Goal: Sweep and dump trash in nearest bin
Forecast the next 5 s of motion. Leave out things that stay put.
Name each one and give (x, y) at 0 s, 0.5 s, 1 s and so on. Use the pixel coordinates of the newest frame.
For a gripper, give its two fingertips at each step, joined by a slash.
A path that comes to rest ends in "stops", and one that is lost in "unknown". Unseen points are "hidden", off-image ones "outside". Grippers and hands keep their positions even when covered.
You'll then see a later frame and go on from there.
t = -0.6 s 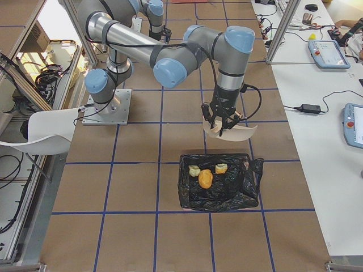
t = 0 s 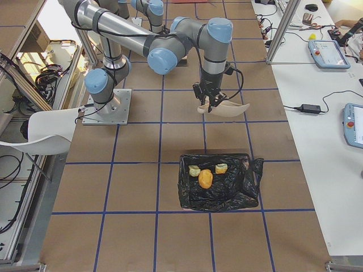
beige dustpan: (226, 109) (229, 95) (232, 82) (234, 72) (236, 63) (232, 58) (227, 56) (224, 57) stops
robot's left gripper: (155, 54)/(155, 55) (155, 53)/(155, 56) (157, 48)/(156, 57) (162, 44)/(160, 52) (171, 36)/(169, 44) (182, 26)/(179, 33) (187, 13)/(184, 20) (187, 2)/(185, 11) (186, 0)/(183, 9) outside/(178, 7) outside/(179, 5)
robot's right gripper: (203, 109)/(210, 112) (205, 94)/(209, 97) (210, 77)/(213, 81) (214, 64)/(216, 67) (214, 57)/(215, 60) (210, 51)/(211, 54) (205, 49)/(206, 52) (203, 50)/(204, 53) (203, 51)/(203, 54) stops

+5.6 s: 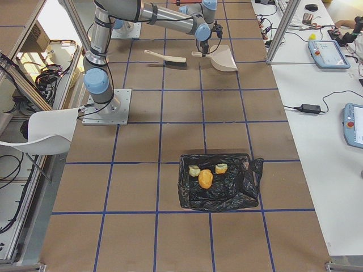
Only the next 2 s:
robot's right gripper: (202, 47)/(203, 56) (199, 41)/(202, 52) (190, 32)/(193, 43) (187, 29)/(189, 40) (187, 29)/(188, 40)

